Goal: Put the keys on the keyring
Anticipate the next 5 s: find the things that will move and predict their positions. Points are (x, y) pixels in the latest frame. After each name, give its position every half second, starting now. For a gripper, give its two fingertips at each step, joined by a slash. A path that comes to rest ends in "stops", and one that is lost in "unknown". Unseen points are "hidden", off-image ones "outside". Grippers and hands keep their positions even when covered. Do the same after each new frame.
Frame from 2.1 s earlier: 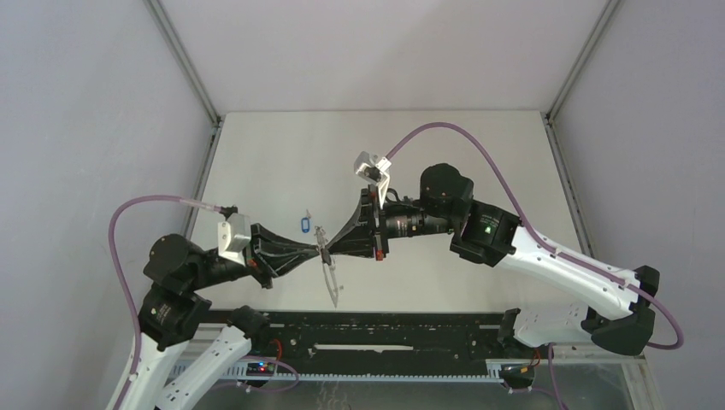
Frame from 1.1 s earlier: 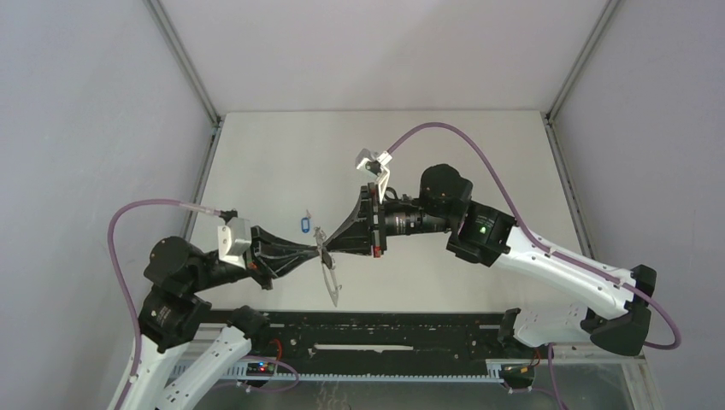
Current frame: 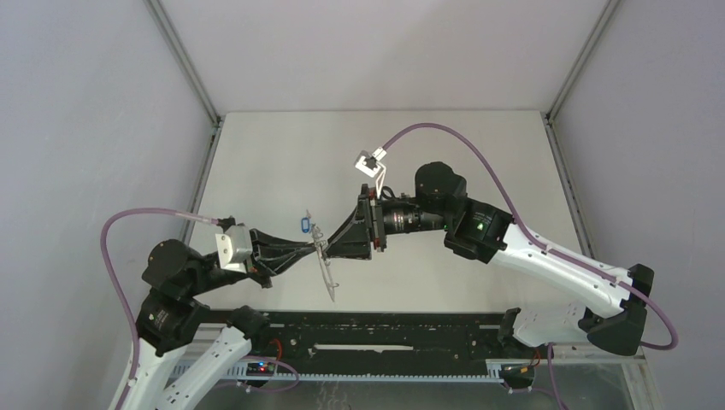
large metal keyring disc: (324, 263) (324, 264) (323, 264) (325, 267) (325, 270) (324, 271) (326, 271) (329, 271) (330, 272) (331, 275) (331, 278)
key with black tag: (324, 251) (322, 248) (321, 249) (321, 254) (324, 258) (324, 258) (323, 256) (322, 255) (324, 258) (329, 265) (332, 275)
robot's left gripper: (316, 245)/(316, 245) (316, 245)/(316, 245) (315, 246)/(315, 246) (315, 249)/(315, 249) (315, 253)/(315, 253) (317, 251)/(317, 251) (318, 250)/(318, 250) (318, 250)/(318, 250) (321, 251)/(321, 252) (323, 257)/(324, 265) (326, 265)/(326, 268)
robot's right gripper: (324, 251)/(329, 241) (319, 244)/(321, 241) (319, 246)/(319, 246) (323, 250)/(323, 250) (321, 258)/(321, 257) (335, 248)/(337, 231) (318, 248)/(319, 232) (313, 253)/(313, 244) (313, 248)/(313, 248) (323, 260)/(323, 260) (319, 263)/(319, 263)

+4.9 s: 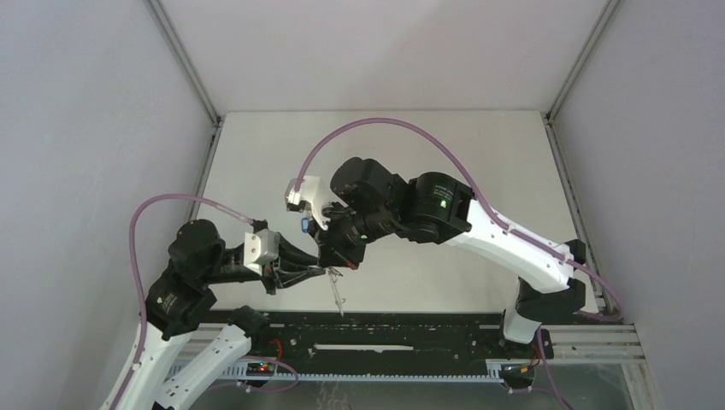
large metal keyring disc: (332, 277) (327, 281) (326, 271) (325, 256) (325, 256) (330, 262) (330, 269) (327, 272) (319, 280) (319, 283) (323, 256)
key with black tag: (333, 271) (327, 306) (326, 284) hidden hidden (331, 252) (331, 256) (328, 264) (320, 269) (319, 266) (321, 244)
robot's left gripper: (326, 263)/(326, 269) (323, 268)/(323, 268) (322, 252)/(322, 252) (321, 242)/(321, 242) (320, 238)/(320, 238) (321, 255)/(321, 255) (322, 257)/(322, 257) (323, 259)/(323, 259) (322, 256)/(322, 256) (322, 259)/(322, 259) (321, 243)/(321, 243)
robot's right gripper: (321, 263)/(321, 263) (311, 272)/(315, 260) (344, 258)/(346, 243) (317, 272)/(320, 263) (307, 282)/(316, 262) (350, 240)/(356, 219) (333, 267)/(336, 247) (328, 272)/(331, 254) (329, 270)/(329, 270) (328, 264)/(328, 264) (334, 268)/(346, 230)

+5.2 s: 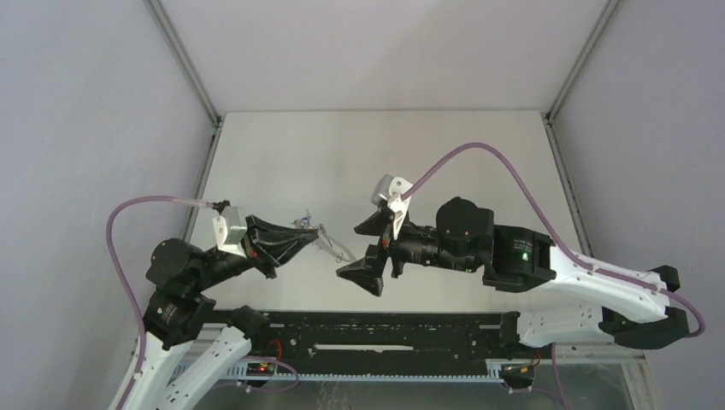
large metal keyring disc: (325, 241) (318, 234) (320, 233) (326, 231) (335, 231) (329, 232) (325, 236) (325, 252) (327, 270) (328, 284) (329, 282)
key with black tag: (322, 233) (314, 220) (319, 218) (333, 215) (345, 212) (341, 211) (336, 211) (336, 237) (338, 272) (339, 297) hidden
robot's left gripper: (318, 232)/(318, 232) (311, 217)/(311, 217) (311, 219)/(311, 219) (304, 215)/(322, 256) (308, 236)/(313, 270) (320, 254)/(321, 265) (320, 253)/(320, 253) (315, 266)/(315, 266) (321, 284)/(321, 284) stops
robot's right gripper: (337, 270)/(354, 231) (321, 260)/(348, 226) (329, 236)/(331, 232) (345, 224)/(345, 224) (351, 227)/(351, 227) (338, 228)/(338, 228) (334, 233)/(334, 233) (339, 230)/(354, 218) (341, 283)/(340, 236) (325, 295)/(322, 266) (322, 294)/(322, 278)

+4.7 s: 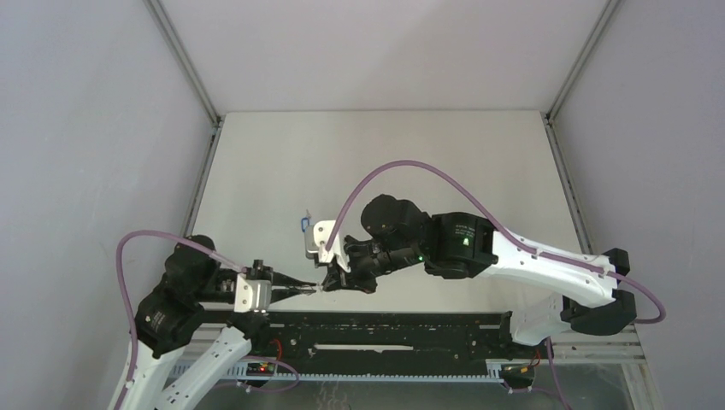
large metal keyring disc: (331, 284) (327, 280) (332, 255) (325, 243) (324, 242) (325, 241) (324, 241) (320, 246) (317, 255) (314, 265) (309, 277)
key with black tag: hidden (339, 309) (344, 284) hidden (351, 237) (343, 240) (334, 239) (330, 242) hidden hidden (289, 304)
robot's left gripper: (317, 288)/(317, 288) (318, 279)/(318, 290) (292, 237)/(305, 269) (312, 248)/(317, 266) (309, 242)/(315, 260) (314, 239)/(320, 256) (314, 243)/(314, 244) (311, 245)/(311, 245) (306, 255)/(306, 255) (308, 255)/(308, 255) (314, 265)/(314, 265)
robot's right gripper: (324, 286)/(324, 285) (324, 282)/(324, 282) (334, 243)/(334, 243) (320, 242)/(320, 242) (319, 245)/(319, 245) (322, 243)/(322, 243) (321, 242)/(321, 242) (319, 244)/(319, 244) (313, 257)/(313, 256) (312, 281)/(317, 267) (322, 289)/(328, 258)

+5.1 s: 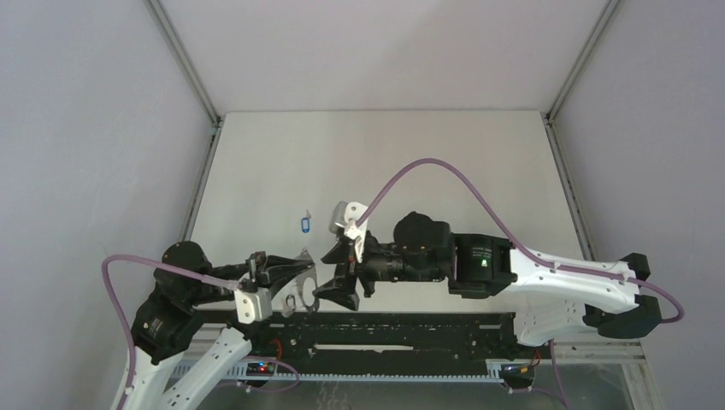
large metal keyring disc: (307, 281) (318, 283) (319, 287) (319, 290) (321, 291) (325, 292) (319, 297) stops
key with black tag: (289, 304) (322, 310) (323, 311) (324, 313) (335, 315) (355, 305) (304, 320) (326, 319) (319, 320) (315, 320) (321, 321)
robot's left gripper: (314, 263)/(314, 263) (315, 280)/(315, 280) (316, 279)/(316, 279) (316, 278)/(316, 278) (313, 264)/(315, 281) (310, 272)/(312, 291) (308, 274)/(309, 292) (306, 276)/(307, 290) (313, 277)/(313, 286) (313, 283)/(313, 287) (314, 287)/(314, 287)
robot's right gripper: (314, 294)/(322, 262) (323, 287)/(325, 261) (318, 289)/(318, 270) (316, 279)/(316, 279) (318, 285)/(318, 285) (320, 278)/(320, 278) (321, 282)/(321, 282) (321, 287)/(321, 287) stops

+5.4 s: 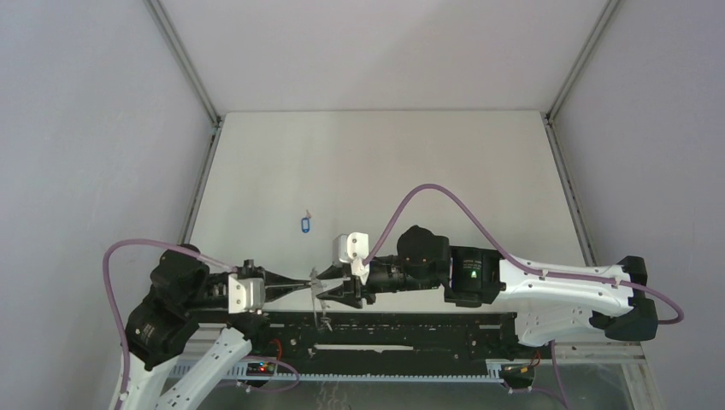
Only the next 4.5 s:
robot's left gripper: (311, 283)/(311, 283) (310, 287)/(310, 287) (310, 288)/(310, 288) (310, 286)/(310, 291) (312, 282)/(312, 291) (311, 277)/(312, 298) (314, 281)/(314, 291) stops
robot's right gripper: (317, 296)/(318, 278) (312, 294)/(313, 273) (306, 297)/(305, 284) (308, 288)/(308, 288) (309, 287)/(309, 287) (311, 287)/(311, 287) (310, 286)/(310, 286) (309, 286)/(309, 286) (309, 289)/(309, 289) (320, 283)/(322, 252)

